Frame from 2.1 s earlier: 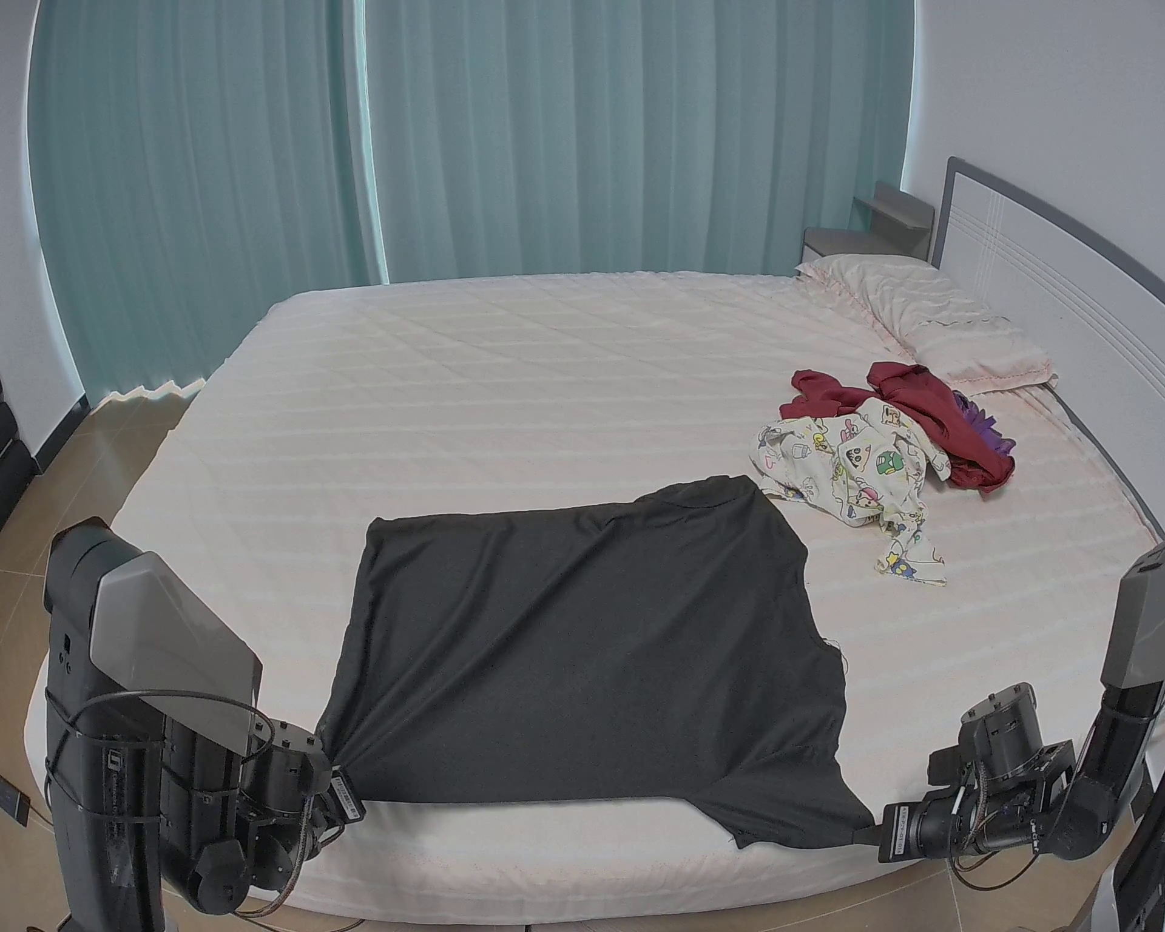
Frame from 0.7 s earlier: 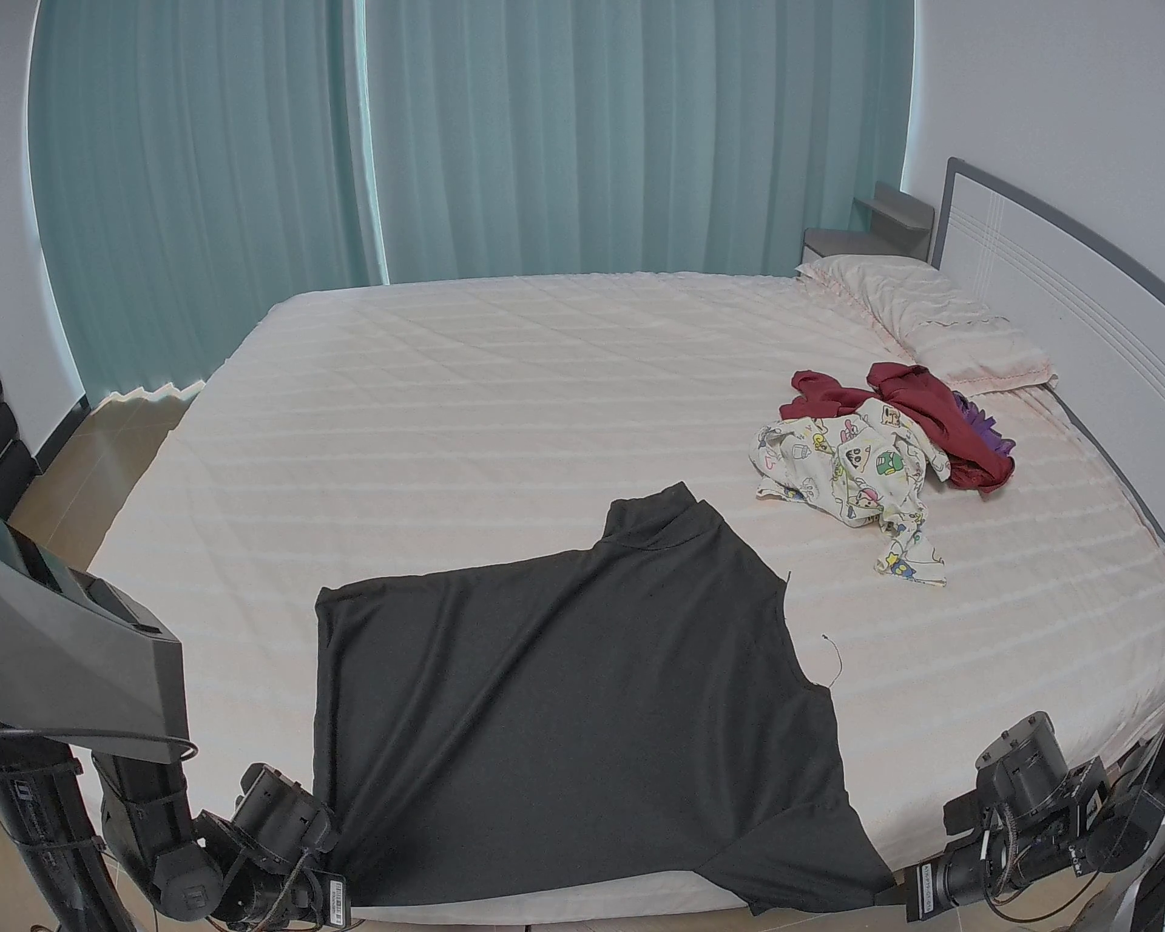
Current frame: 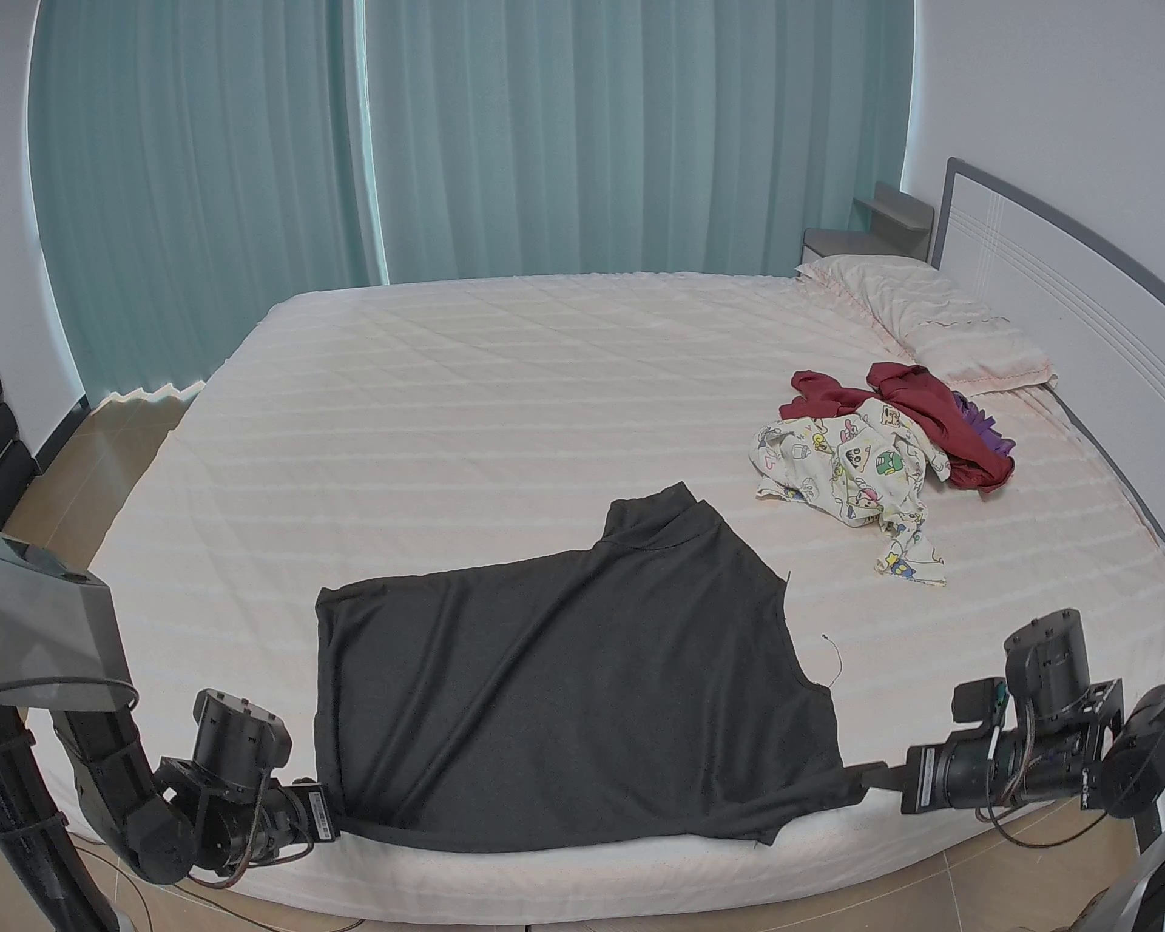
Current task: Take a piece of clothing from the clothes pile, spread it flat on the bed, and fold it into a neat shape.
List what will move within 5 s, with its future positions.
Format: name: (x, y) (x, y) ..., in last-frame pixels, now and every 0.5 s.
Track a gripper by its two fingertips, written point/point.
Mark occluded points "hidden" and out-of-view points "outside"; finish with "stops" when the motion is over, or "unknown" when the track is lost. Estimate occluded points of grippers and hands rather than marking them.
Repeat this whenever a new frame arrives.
black T-shirt: (577, 692) (577, 684) (577, 677) (576, 672) stops
robot's left gripper: (309, 807)/(314, 807) (305, 801)/(311, 801) (313, 751)/(318, 750) (320, 735)/(325, 733) (331, 723)/(335, 721) (318, 725)/(355, 707) (299, 735)/(361, 688) (320, 723)/(368, 658) (325, 747)/(374, 684) stops
robot's right gripper: (866, 779)/(870, 779) (858, 700)/(861, 701) (845, 660)/(849, 661) (822, 618)/(826, 619) (799, 609)/(803, 610) (759, 605)/(806, 623) (743, 586)/(796, 633) (710, 588)/(768, 633) (697, 600)/(757, 639) (722, 624)/(728, 628) (741, 635)/(745, 637)

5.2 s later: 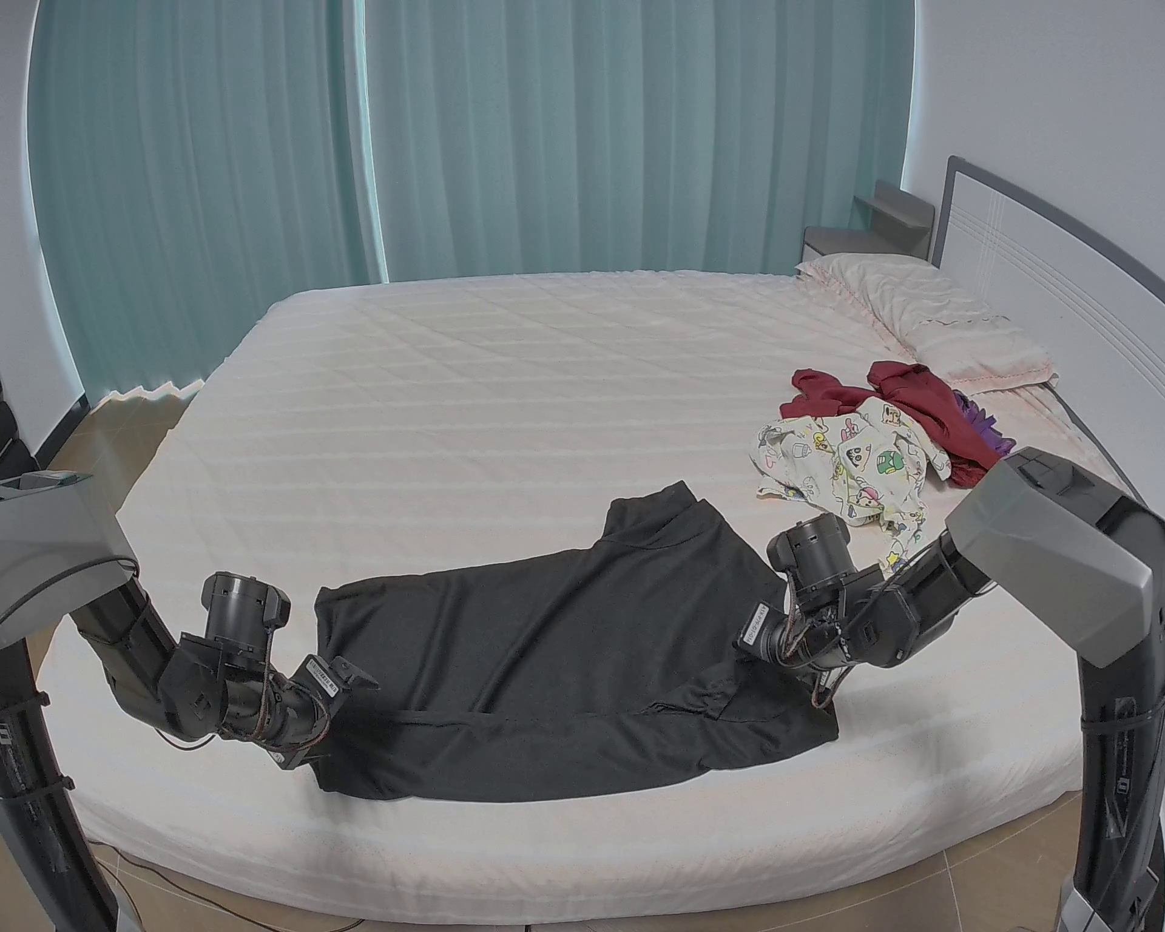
black T-shirt: (573, 664) (573, 664) (573, 664) (573, 664) (573, 665) (573, 665) (573, 666) (573, 666) (573, 674) (572, 706) (572, 717)
robot's left gripper: (326, 749)/(374, 686) (325, 752)/(374, 690) (325, 753)/(375, 690) (325, 754)/(375, 691) (325, 755)/(374, 692) (325, 754)/(374, 692) (325, 754)/(374, 692) (324, 754)/(374, 693) (324, 744)/(373, 682) (300, 745)/(359, 696) (257, 786)/(326, 760)
robot's right gripper: (750, 652)/(754, 654) (752, 641)/(756, 643) (764, 682)/(788, 694) (747, 694)/(824, 728) (745, 695)/(815, 722) (784, 712)/(788, 714) (813, 718)/(817, 720) (776, 685)/(843, 715) (772, 675)/(837, 710) (776, 686)/(843, 715) (775, 698)/(844, 725)

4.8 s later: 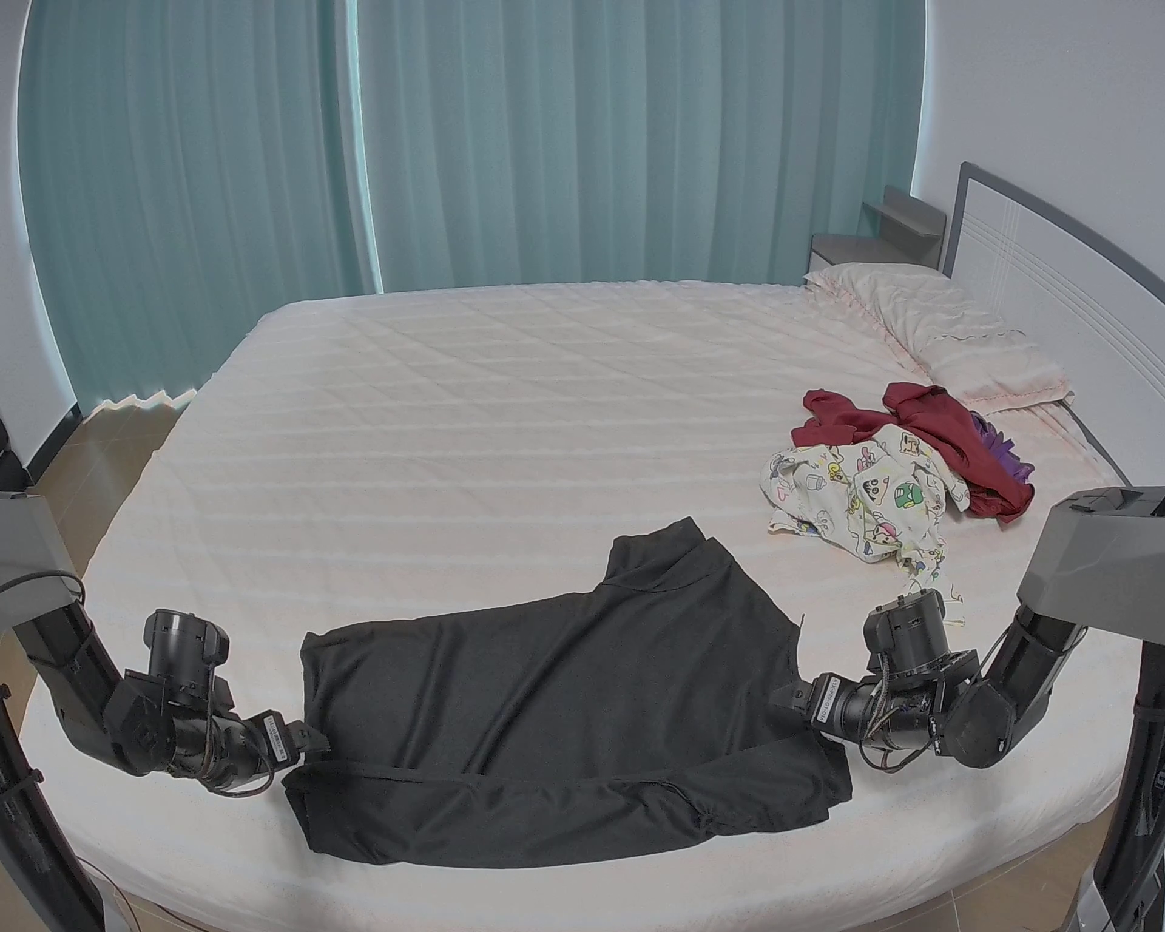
robot's left gripper: (258, 770)/(327, 744) (288, 799)/(358, 770) (302, 776)/(366, 738) (267, 713)/(315, 661) (273, 741)/(328, 703) (272, 763)/(333, 743) (311, 776)/(315, 775) (307, 768)/(310, 766) stops
robot's right gripper: (776, 696)/(845, 723) (775, 699)/(843, 726) (775, 699)/(843, 726) (776, 693)/(843, 720) (780, 698)/(848, 723) (782, 701)/(850, 725) (781, 708)/(850, 730) (774, 716)/(842, 723) (757, 740)/(826, 739) (786, 730)/(793, 730) (792, 710)/(795, 711)

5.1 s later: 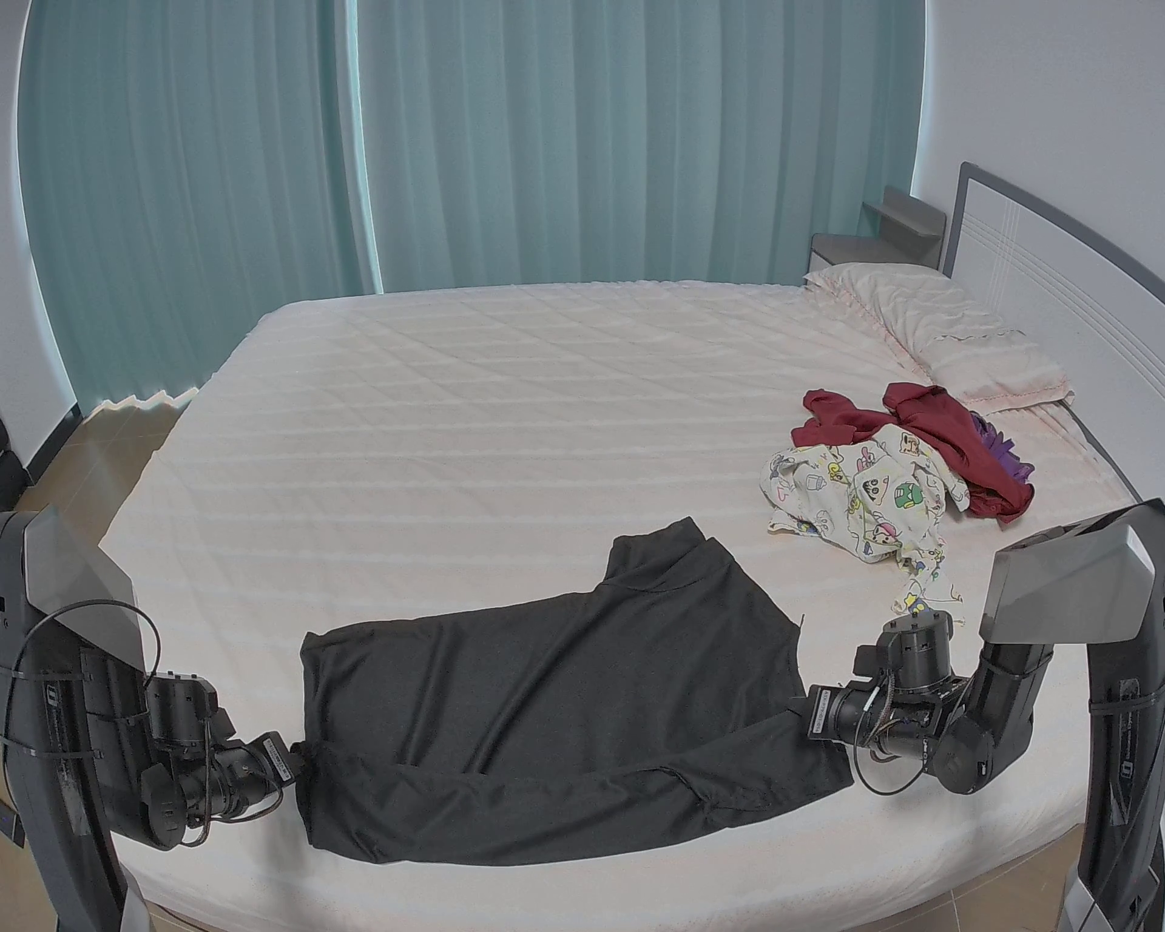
robot's left gripper: (297, 763)/(300, 761) (292, 756)/(295, 754) (287, 753)/(290, 751) (282, 753)/(285, 752) (289, 757)/(292, 756) (269, 770)/(318, 749) (262, 765)/(322, 737) (264, 755)/(324, 723) (257, 699)/(313, 664) (274, 671)/(329, 634) (284, 673)/(333, 641)
robot's right gripper: (794, 700)/(798, 700) (807, 677)/(810, 677) (809, 671)/(813, 671) (799, 668)/(802, 669) (793, 675)/(796, 676) (759, 674)/(816, 682) (800, 645)/(855, 673) (808, 647)/(861, 679) (801, 649)/(855, 679) (795, 649)/(850, 678) (788, 645)/(846, 673)

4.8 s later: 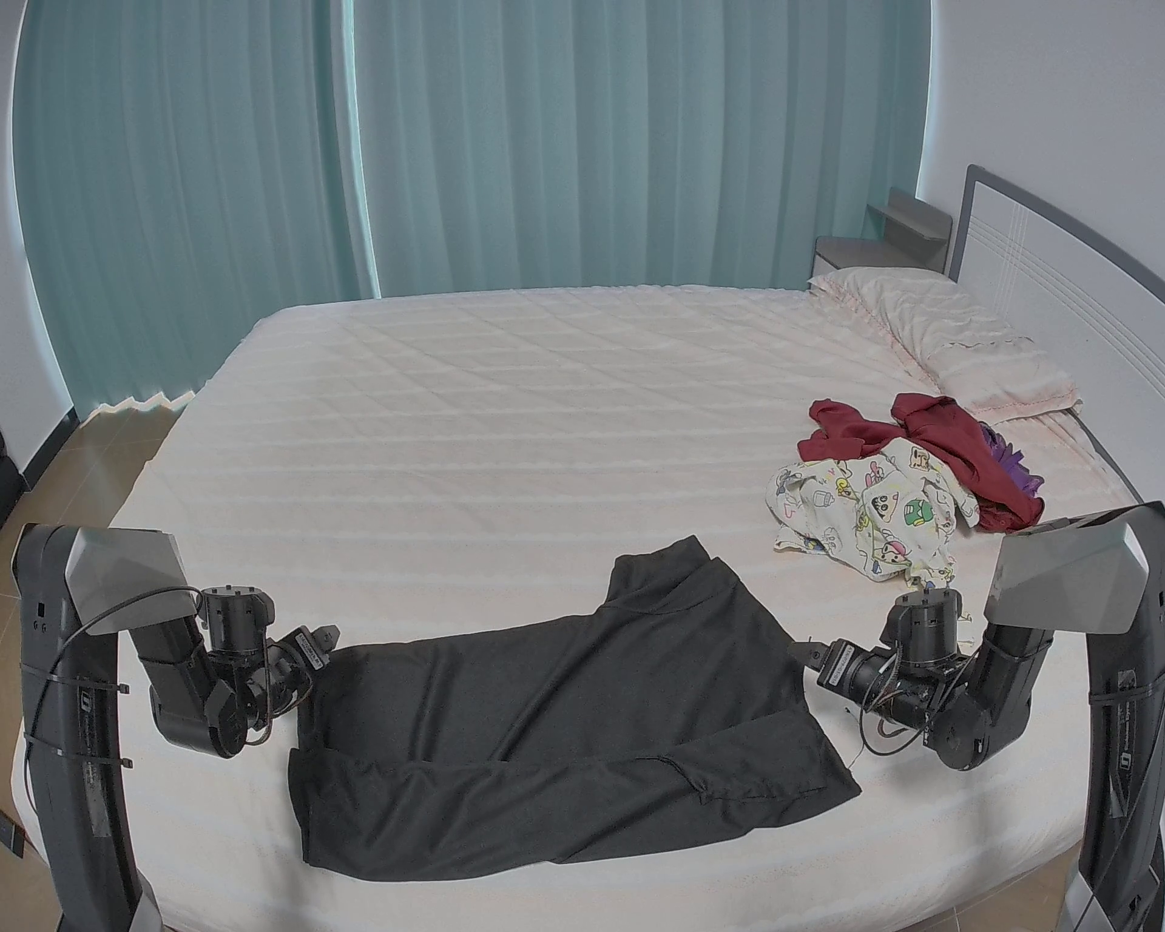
robot's left gripper: (279, 667)/(333, 632) (305, 656)/(308, 654) (285, 635)/(288, 632) (284, 649)/(287, 646) (287, 658)/(290, 655) (280, 652)/(283, 649) (276, 643)/(280, 640) (272, 642)/(276, 639) (254, 626)/(258, 623) (246, 635)/(250, 632) (244, 661)/(248, 659)
robot's right gripper: (795, 646)/(851, 674) (765, 604)/(826, 630) (733, 572)/(795, 594) (703, 564)/(765, 572) (686, 576)/(735, 580) (724, 563)/(727, 563) (756, 543)/(759, 544) (769, 550)/(773, 551) (772, 543)/(776, 543) (776, 547)/(780, 547) (790, 583)/(794, 584)

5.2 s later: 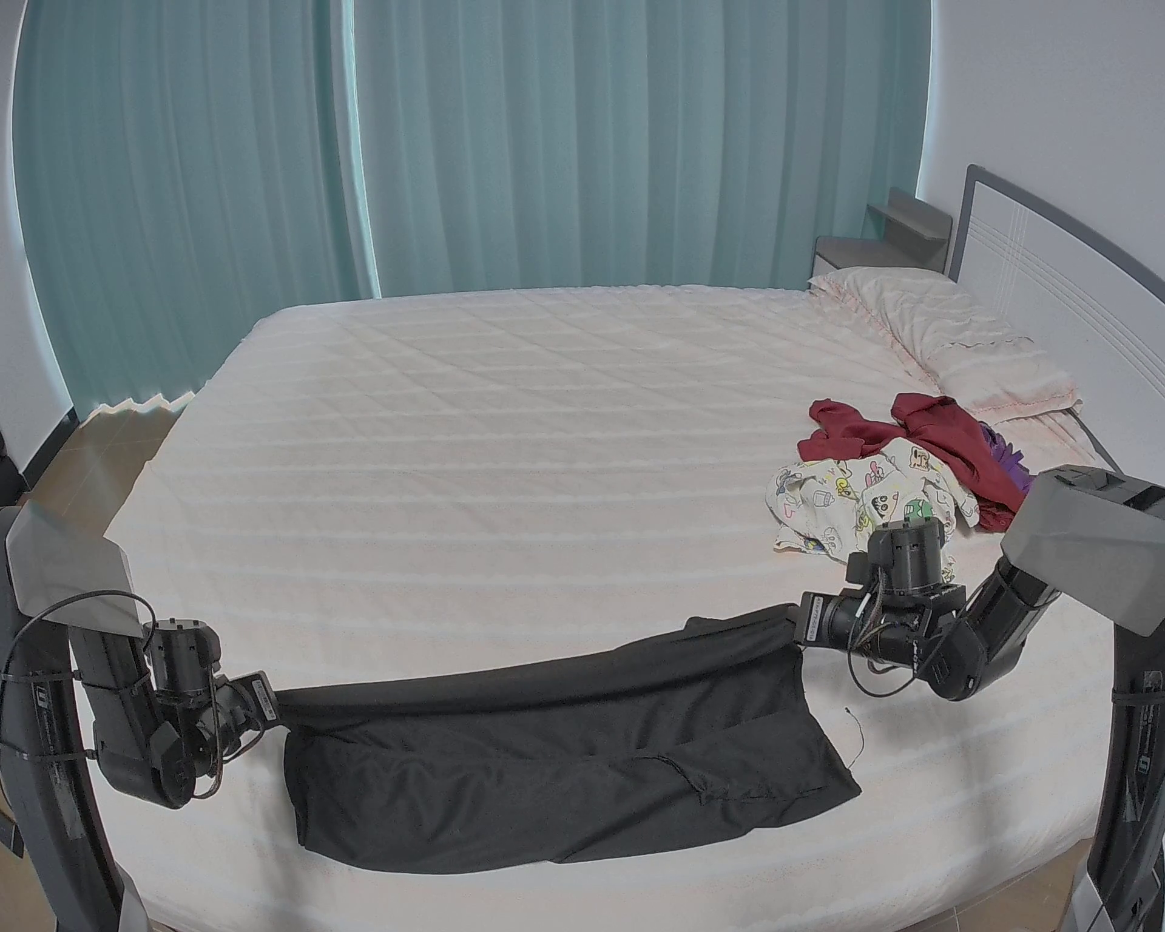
robot's left gripper: (248, 686)/(252, 685) (263, 749)/(268, 749) (224, 762)/(294, 757) (236, 767)/(281, 723) (245, 768)/(285, 722) (247, 770)/(287, 724) stops
robot's right gripper: (796, 609)/(800, 610) (796, 662)/(801, 663) (770, 683)/(832, 692) (758, 662)/(815, 681) (724, 670)/(784, 675) (752, 691)/(757, 692) (789, 717)/(793, 718) (765, 704)/(824, 709) (724, 665)/(784, 672) (733, 677)/(751, 680) (762, 658)/(765, 659)

